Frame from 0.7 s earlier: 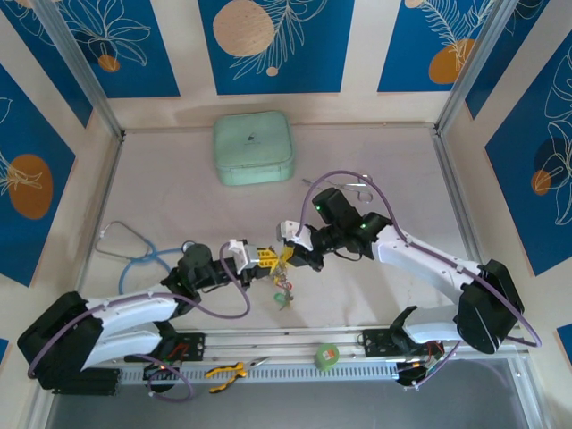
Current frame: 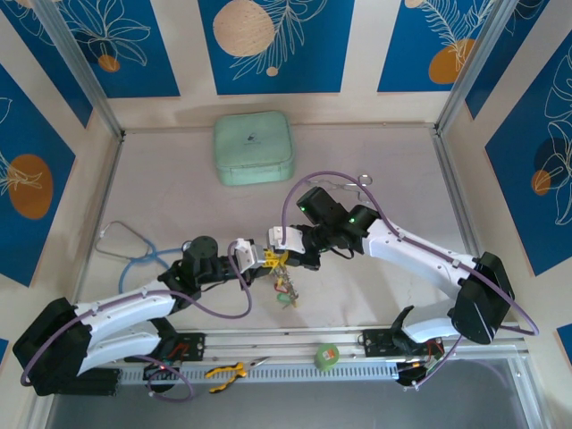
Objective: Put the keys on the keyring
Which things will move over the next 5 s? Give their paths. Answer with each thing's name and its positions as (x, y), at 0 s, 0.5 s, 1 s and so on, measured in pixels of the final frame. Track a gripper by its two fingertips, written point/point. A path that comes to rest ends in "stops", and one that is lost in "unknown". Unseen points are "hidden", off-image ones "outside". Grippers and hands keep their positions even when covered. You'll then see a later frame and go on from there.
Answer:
robot's right gripper: (283, 260)/(283, 260) (286, 257)/(287, 247) (282, 260)/(281, 253) (282, 262)/(282, 255) (281, 259)/(281, 258) (280, 261)/(280, 261) (278, 260)/(278, 259) (284, 265)/(284, 256) (283, 259)/(283, 258) (281, 261)/(281, 261) (287, 270)/(287, 260)

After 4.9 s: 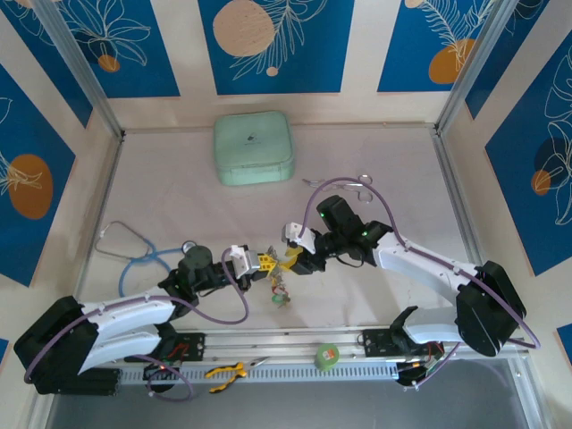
metal keyring disc with tagged keys: (277, 273) (277, 273) (277, 273) (277, 272) (248, 271) (254, 270) (271, 268) (284, 267) stops
robot's left gripper: (275, 262)/(275, 263) (276, 263)/(276, 264) (273, 263)/(273, 263) (268, 249)/(276, 269) (194, 219)/(226, 231) (174, 223)/(209, 227) (184, 222)/(219, 227) (184, 219)/(219, 224) (163, 212)/(198, 212) (167, 210)/(199, 211) (167, 203)/(198, 203)
robot's right gripper: (287, 266)/(288, 256) (281, 270)/(282, 261) (284, 260)/(284, 260) (286, 256)/(286, 256) (255, 252)/(255, 252) (266, 248)/(266, 248) (318, 255)/(318, 255) (338, 235)/(344, 227) (368, 215)/(377, 214) (365, 204)/(375, 202) (364, 204)/(375, 202)

